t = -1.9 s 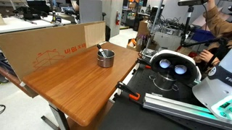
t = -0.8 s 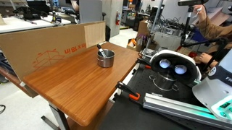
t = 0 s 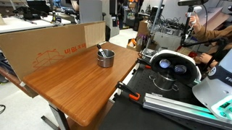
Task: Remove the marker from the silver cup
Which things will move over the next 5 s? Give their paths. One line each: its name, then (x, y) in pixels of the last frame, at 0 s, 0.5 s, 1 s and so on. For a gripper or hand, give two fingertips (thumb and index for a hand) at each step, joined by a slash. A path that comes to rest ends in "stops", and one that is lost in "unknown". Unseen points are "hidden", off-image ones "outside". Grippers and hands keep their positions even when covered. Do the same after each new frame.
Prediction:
black and white marker: (103, 53) (103, 53) (103, 53) (103, 53) (103, 53) (103, 53) (106, 48) (111, 40) (117, 32) (124, 28) (122, 33)
human hand on the left: (194, 16)/(187, 14) (192, 21)/(184, 21) (190, 25)/(182, 26) (195, 26)/(187, 25) (198, 26)/(190, 24) (198, 23)/(190, 22) (197, 20)/(189, 19) (193, 17)/(184, 15) (188, 14)/(180, 13) (182, 21)/(176, 23) (182, 27)/(176, 29)
gripper: (121, 28)/(116, 27) (113, 36)/(106, 36) (107, 42)/(98, 43) (104, 46)/(96, 48) (102, 49)/(97, 52) (100, 50)/(98, 51) (101, 50)/(99, 50) (105, 41)/(104, 41) (114, 24)/(112, 24) (121, 23)/(119, 23) (119, 30)/(117, 30)

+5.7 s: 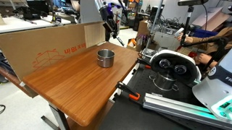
black and white marker: (119, 40) (121, 44) (120, 47) (119, 50) (119, 52) (118, 55) stops
human hand on the left: (182, 35)/(177, 37) (182, 38)/(177, 40) (182, 40)/(177, 42) (182, 40)/(177, 42) (182, 40)/(177, 42) (182, 39)/(177, 41) (188, 33)/(182, 35) (192, 25)/(186, 26) (196, 16)/(189, 18) (199, 11)/(192, 13) (199, 11)/(192, 13)
gripper: (117, 38)/(116, 38) (118, 42)/(116, 42) (117, 44)/(116, 45) (117, 47)/(115, 47) (118, 46)/(114, 47) (119, 43)/(111, 46) (118, 41)/(110, 44) (115, 35)/(107, 37) (112, 26)/(104, 27) (111, 21)/(104, 22) (116, 22)/(109, 22)

